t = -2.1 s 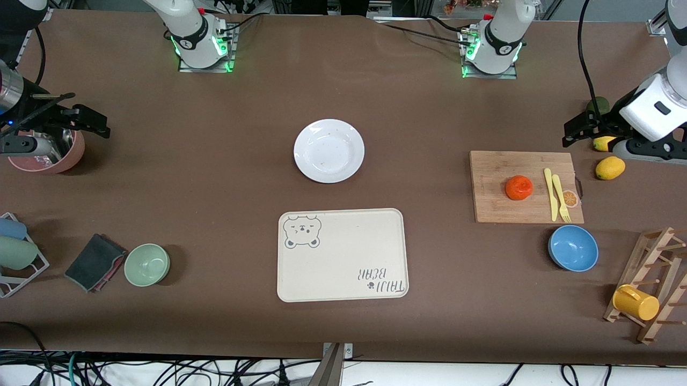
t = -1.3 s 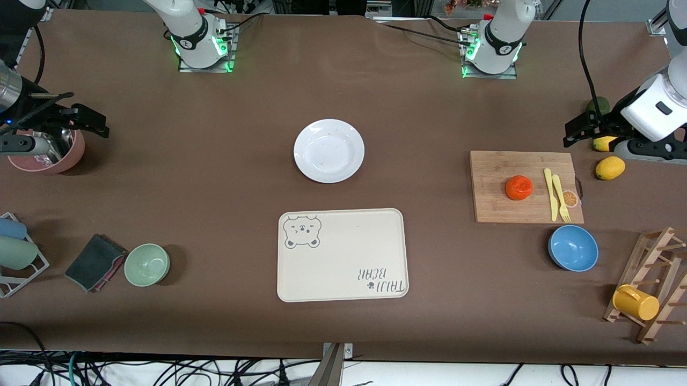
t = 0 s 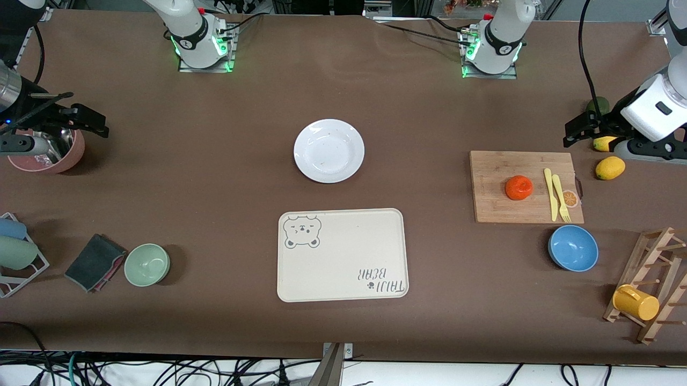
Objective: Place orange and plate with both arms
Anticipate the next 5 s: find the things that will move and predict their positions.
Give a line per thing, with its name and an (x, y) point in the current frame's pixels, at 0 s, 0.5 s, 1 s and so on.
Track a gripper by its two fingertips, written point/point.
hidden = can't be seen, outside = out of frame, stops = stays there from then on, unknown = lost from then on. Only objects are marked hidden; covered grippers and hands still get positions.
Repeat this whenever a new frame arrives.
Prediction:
orange: (518, 188) (518, 188) (518, 188) (518, 188) (518, 188) (518, 188) (518, 188) (516, 189) (510, 193) (482, 194) (393, 179)
robot's left gripper: (566, 143)/(608, 147) (566, 143)/(608, 147) (565, 143)/(607, 148) (550, 173)/(589, 177) (529, 194)/(561, 196) (514, 194)/(544, 196) (508, 190)/(536, 192) (509, 187)/(535, 189) (510, 188)/(531, 190) (470, 197)/(492, 196) (382, 180)/(403, 175)

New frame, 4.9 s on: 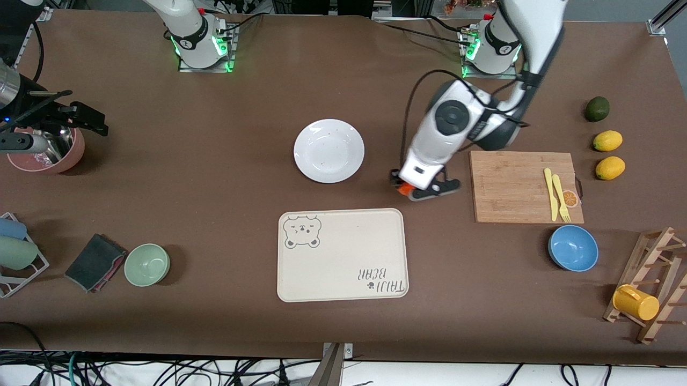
orange: (408, 184) (341, 157) (319, 142) (322, 148) stops
robot's left gripper: (398, 184)/(419, 180) (332, 159)/(352, 153) (313, 143)/(333, 138) (319, 160)/(345, 151) (376, 180)/(402, 163) (473, 213)/(501, 199) (529, 198)/(564, 194) (557, 182)/(594, 181) (571, 162)/(613, 163) (572, 149)/(615, 153) (569, 141)/(612, 145)
robot's right gripper: (61, 131)/(104, 132) (62, 131)/(105, 132) (61, 131)/(104, 132) (60, 131)/(103, 132) (60, 131)/(103, 132) (60, 131)/(103, 132) (60, 131)/(103, 132) (60, 131)/(103, 132) (63, 130)/(105, 130) (99, 128)/(137, 125) (155, 149)/(185, 143)

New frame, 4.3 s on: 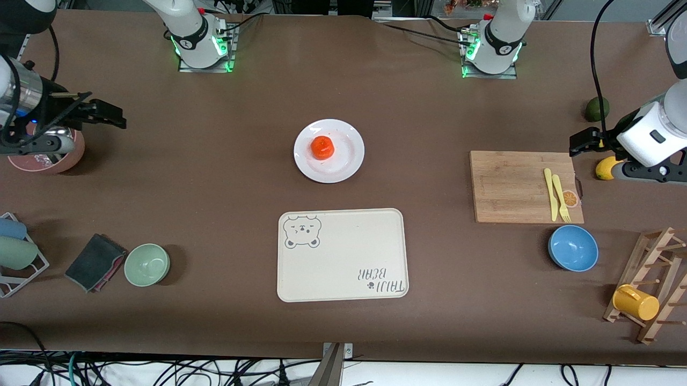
orange: (322, 148) (322, 148) (322, 148) (322, 148) (322, 148) (322, 148) (322, 148) (327, 145) (332, 155) (337, 189) (335, 233)
white plate: (328, 150) (328, 150) (328, 150) (328, 150) (328, 150) (328, 150) (328, 150) (329, 150) (332, 160) (337, 196) (335, 238)
robot's left gripper: (572, 152)/(615, 155) (570, 141)/(612, 145) (571, 140)/(614, 144) (575, 143)/(618, 147) (576, 145)/(618, 148) (582, 145)/(625, 149) (583, 144)/(627, 151) (586, 150)/(630, 157) stops
robot's right gripper: (83, 126)/(123, 124) (135, 142)/(168, 136) (206, 161)/(230, 158) (258, 159)/(275, 153) (274, 149)/(287, 141) (289, 150)/(302, 143) (297, 151)/(310, 145) (304, 151)/(310, 148) (308, 154)/(309, 154) (312, 189)/(313, 189) (312, 232)/(312, 232)

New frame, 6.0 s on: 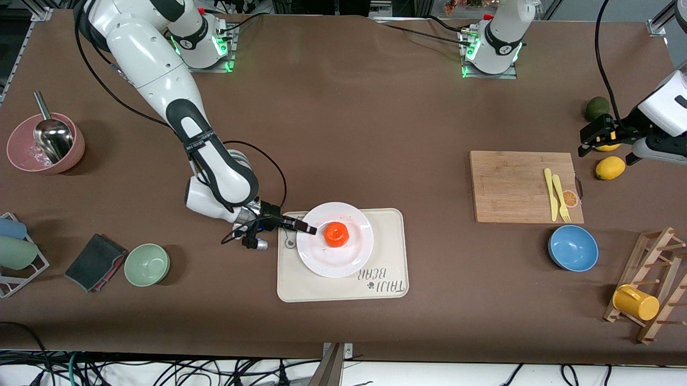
robot's left gripper: (581, 153)/(625, 161) (580, 153)/(624, 161) (576, 154)/(619, 162) (573, 154)/(616, 163) (572, 155)/(615, 163) (561, 157)/(603, 167) (520, 185)/(558, 197) (516, 195)/(554, 208) (574, 168)/(616, 178) (577, 151)/(620, 163) (579, 158)/(622, 170)
robot's right gripper: (310, 231)/(315, 232) (283, 236)/(300, 232) (199, 208)/(221, 196) (122, 164)/(153, 150) (58, 140)/(99, 134) (23, 123)/(71, 118) stops

